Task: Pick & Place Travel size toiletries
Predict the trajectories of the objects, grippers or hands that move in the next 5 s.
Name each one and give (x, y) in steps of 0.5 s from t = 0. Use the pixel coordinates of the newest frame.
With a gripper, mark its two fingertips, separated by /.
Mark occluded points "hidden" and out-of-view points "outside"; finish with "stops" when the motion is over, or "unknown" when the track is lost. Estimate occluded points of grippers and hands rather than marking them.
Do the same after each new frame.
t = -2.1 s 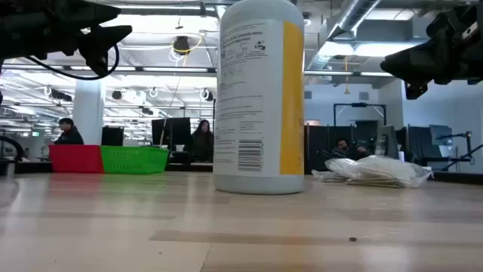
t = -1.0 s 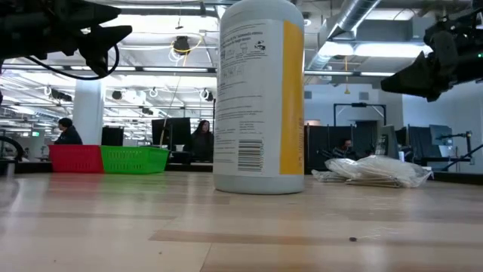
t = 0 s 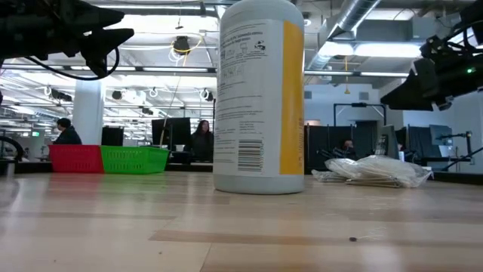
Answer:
gray toiletry bottle: (386, 149) (386, 149) (386, 149) (386, 149) (386, 149) (386, 149) (386, 149) (379, 135) (384, 117) (415, 89) (465, 73)
robot's right gripper: (380, 101)/(389, 104) (379, 115)/(389, 118) (373, 128)/(385, 131) (372, 140)/(384, 141) (369, 150)/(382, 150) (372, 152)/(380, 153) (371, 151)/(379, 152) (363, 129)/(370, 130) (367, 104)/(372, 107) (396, 78)/(395, 87) (462, 55)/(449, 72)

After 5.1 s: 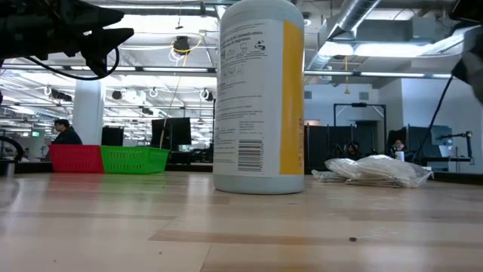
robot's left gripper: (133, 33)/(125, 19) (133, 33)/(125, 19) (133, 32)/(125, 18) (133, 32)/(125, 18) (133, 33)/(125, 19) (133, 33)/(125, 19) (133, 33)/(125, 19) (133, 33)/(125, 19) (134, 52)/(125, 37) (101, 38)/(80, 13) (61, 23)/outside
robot's right gripper: (479, 53)/(464, 71) outside outside outside outside outside outside outside outside outside outside/(460, 42)

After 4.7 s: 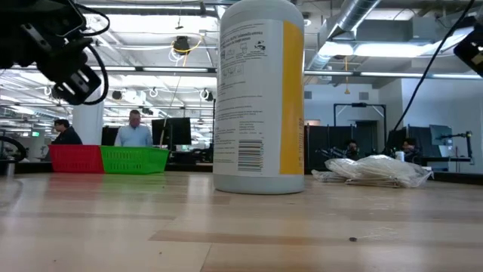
robot's left gripper: (87, 41)/(64, 13) (37, 13)/outside outside (43, 45)/outside (54, 70)/outside (35, 66)/outside (15, 65)/outside outside outside (7, 173)/outside (57, 138)/(24, 113)
robot's right gripper: outside/(476, 37) outside/(458, 43) outside/(459, 40) outside/(459, 39) outside/(459, 38) (471, 16)/(447, 42) (471, 16)/(447, 41) (470, 16)/(447, 42) (462, 20)/(441, 44) (453, 24)/(434, 46) (451, 25)/(432, 47)

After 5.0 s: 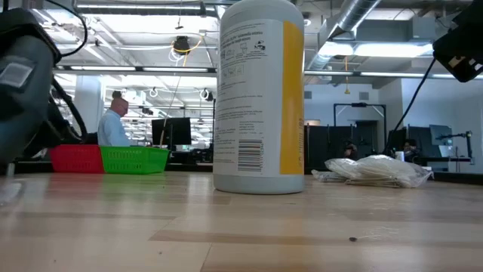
gray toiletry bottle: (18, 98) (82, 41) (160, 2) hidden hidden hidden (291, 1) (291, 2) (288, 5) stops
robot's left gripper: (57, 138)/(24, 113) (137, 49)/(117, 10) outside outside outside outside outside outside (310, 2)/outside (307, 2)/outside outside
robot's right gripper: (451, 25)/(432, 47) (429, 34)/(415, 53) outside/(385, 17) outside outside outside outside outside outside outside outside

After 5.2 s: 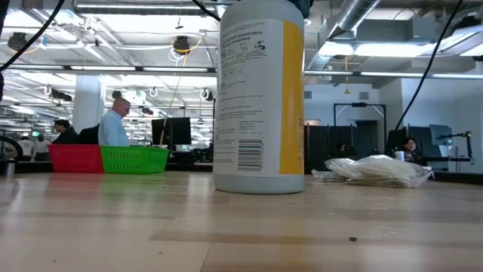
gray toiletry bottle: (288, 5) (287, 2) (281, 0) (281, 0) (285, 2) (322, 4) (410, 3) hidden hidden hidden hidden

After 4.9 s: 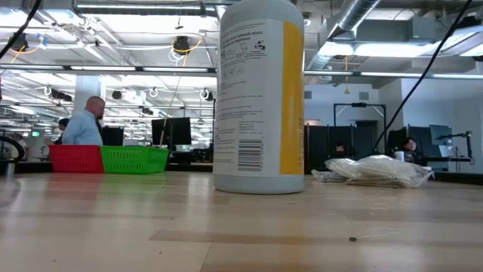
robot's right gripper: outside outside outside outside (451, 75)/(451, 77) (415, 87)/(417, 87) (405, 121)/(407, 122) (390, 139)/(392, 140) (386, 152)/(392, 152) (394, 172)/(397, 170) (392, 165)/(392, 165)

